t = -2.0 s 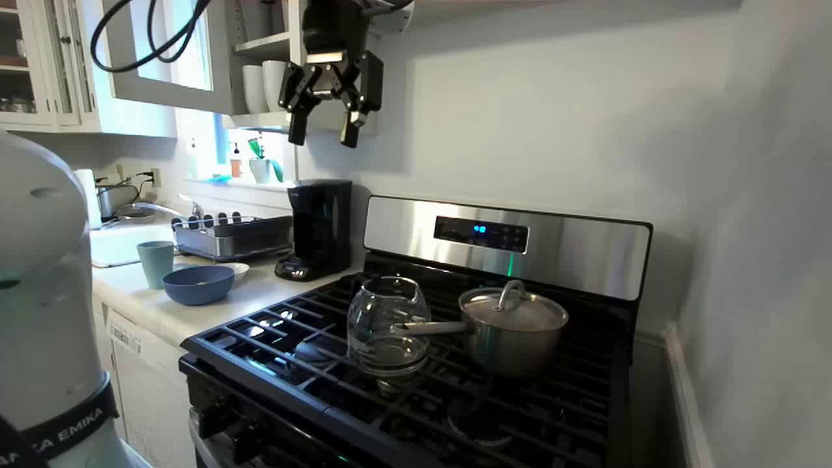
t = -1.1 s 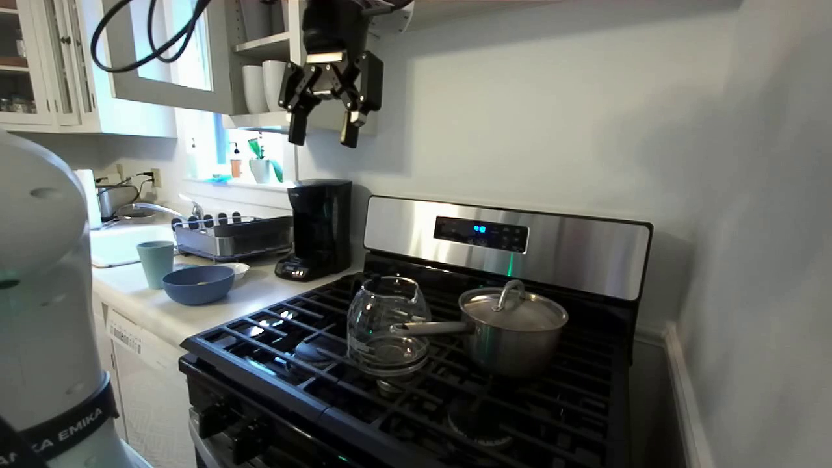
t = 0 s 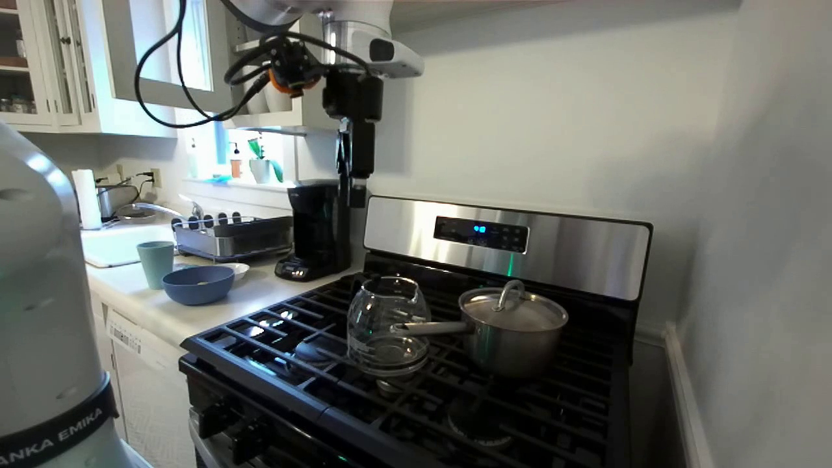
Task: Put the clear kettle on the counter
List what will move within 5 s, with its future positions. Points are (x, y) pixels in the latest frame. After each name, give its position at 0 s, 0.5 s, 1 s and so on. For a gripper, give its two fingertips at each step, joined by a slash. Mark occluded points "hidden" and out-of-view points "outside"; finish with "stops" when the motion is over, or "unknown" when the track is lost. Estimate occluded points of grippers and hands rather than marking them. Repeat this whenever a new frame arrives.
gripper: (359, 206)/(349, 200) (360, 252)/(371, 239) (358, 259)/(370, 246) (355, 267)/(369, 253) (356, 286)/(380, 270) (359, 304)/(387, 288) (355, 320)/(380, 307) (359, 325)/(379, 315) (360, 322)/(378, 313) (357, 310)/(378, 302) (359, 297)/(378, 293)

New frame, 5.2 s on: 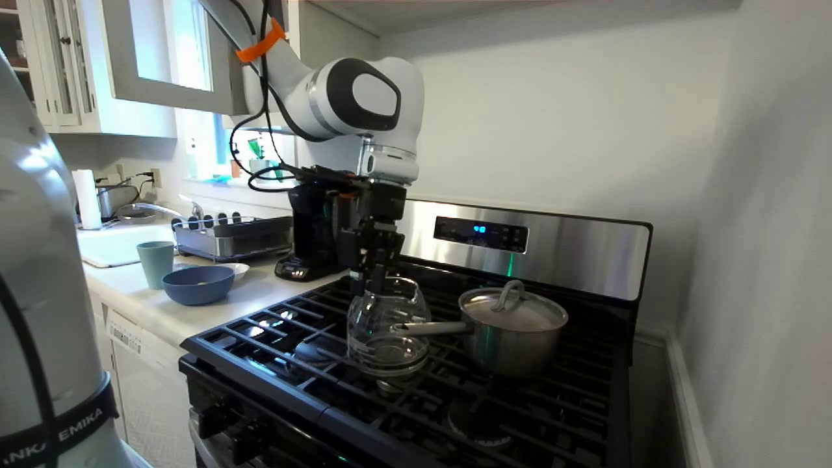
clear glass kettle with black handle: (387, 328) (387, 328) (387, 328) (386, 325) (380, 315) (360, 288) (339, 266) (332, 264) (313, 261) (287, 257) (279, 255)
gripper: (360, 294)/(378, 292) (367, 296)/(382, 294) (369, 304)/(378, 303) (370, 306)/(372, 306) (367, 302)/(368, 302) (358, 269)/(359, 269) (348, 242)/(348, 242) (348, 242)/(348, 243) (325, 243)/(324, 244) (312, 242)/(311, 242) (301, 236)/(300, 236)

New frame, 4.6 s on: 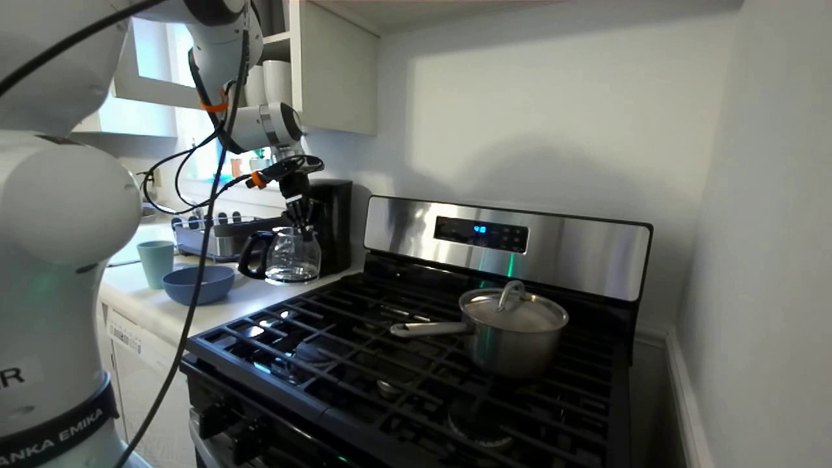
gripper: (310, 240)/(309, 240) (300, 236)/(299, 236) (303, 235)/(302, 236) (308, 238)/(307, 239) (307, 240)/(305, 240) (306, 244)/(305, 245) (305, 251)/(303, 251) (305, 249)/(303, 250) (311, 247)/(301, 252) (313, 232)/(290, 244) (311, 218)/(283, 225)

